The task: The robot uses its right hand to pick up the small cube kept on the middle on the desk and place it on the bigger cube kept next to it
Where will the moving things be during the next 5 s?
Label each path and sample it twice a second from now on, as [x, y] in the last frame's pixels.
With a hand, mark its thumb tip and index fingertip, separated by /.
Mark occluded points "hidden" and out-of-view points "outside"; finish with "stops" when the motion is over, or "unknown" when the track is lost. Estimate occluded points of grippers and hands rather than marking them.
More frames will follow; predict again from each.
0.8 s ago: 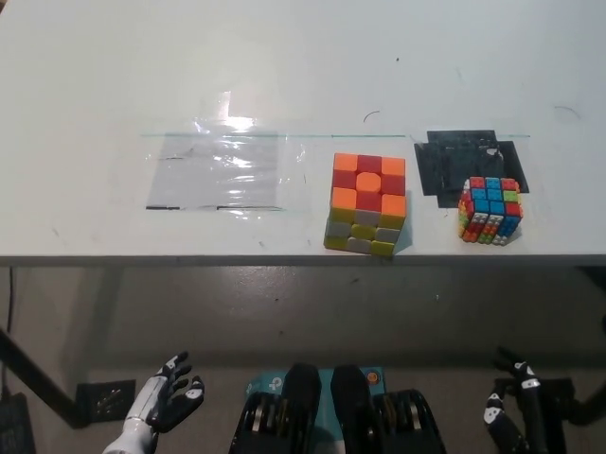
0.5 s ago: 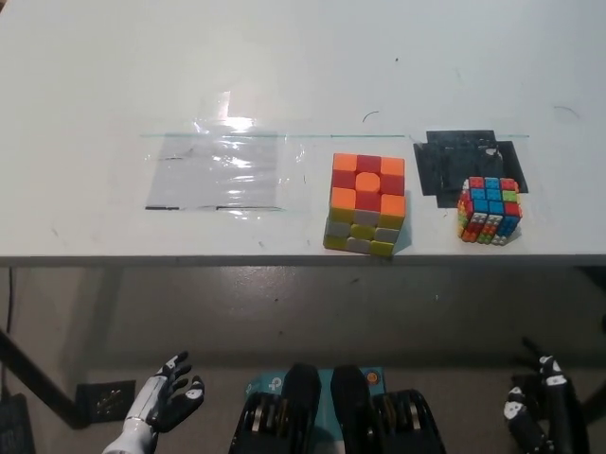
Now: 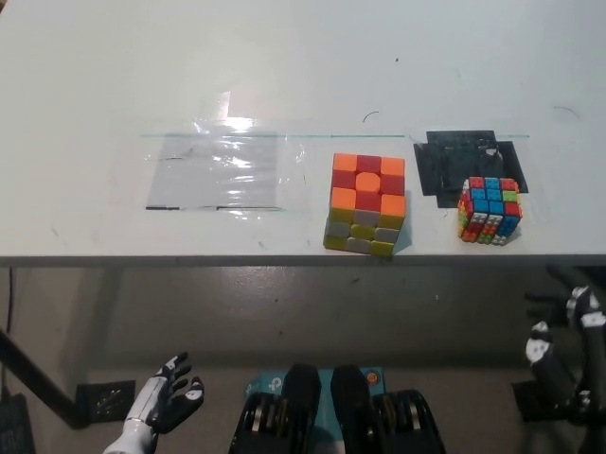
small multicolored puzzle cube: [490, 210] [490, 210] [490, 210] [490, 210] [490, 210] [487, 203] [482, 195] [470, 194] [455, 198] [466, 198] [470, 198]
left robot hand: [197, 377]/[187, 354] [196, 379]/[185, 355] [196, 380]/[185, 357] [196, 380]/[185, 357] [196, 383]/[185, 359] [196, 383]/[185, 360] [196, 378]/[185, 354] [196, 366]/[185, 341] [195, 358]/[184, 333] stops
right robot hand: [541, 323]/[548, 269] [514, 286]/[531, 207] [485, 256]/[500, 161] [467, 231]/[471, 155] [462, 211]/[462, 136] [460, 199]/[463, 138] [455, 194]/[467, 148] [440, 196]/[455, 147] [421, 201]/[442, 166] [432, 195]/[446, 169] [434, 194]/[448, 171]

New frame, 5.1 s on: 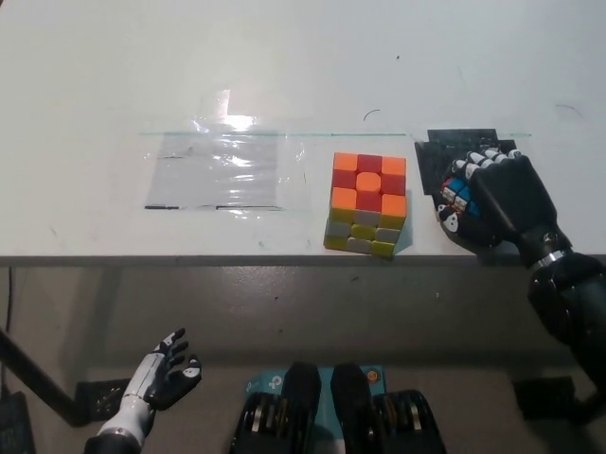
small multicolored puzzle cube: [471, 198] [468, 199] [469, 154] [447, 127] [401, 136] [393, 164] [388, 168] [372, 170] [365, 171] [365, 173] [354, 177]
left robot hand: [194, 356]/[184, 329] [194, 357]/[184, 330] [194, 359]/[183, 334] [193, 362]/[183, 335] [193, 367]/[182, 342] [192, 366]/[182, 340] [193, 361]/[182, 335] stops
right robot hand: [435, 194]/[448, 171] [432, 194]/[445, 171] [435, 153]/[445, 131] [410, 122]/[419, 104] [361, 130]/[368, 111] [355, 158]/[363, 142] [352, 161]/[360, 147] [335, 163]/[342, 149] [329, 165]/[335, 151] [328, 173]/[320, 115] [317, 232]/[304, 126]

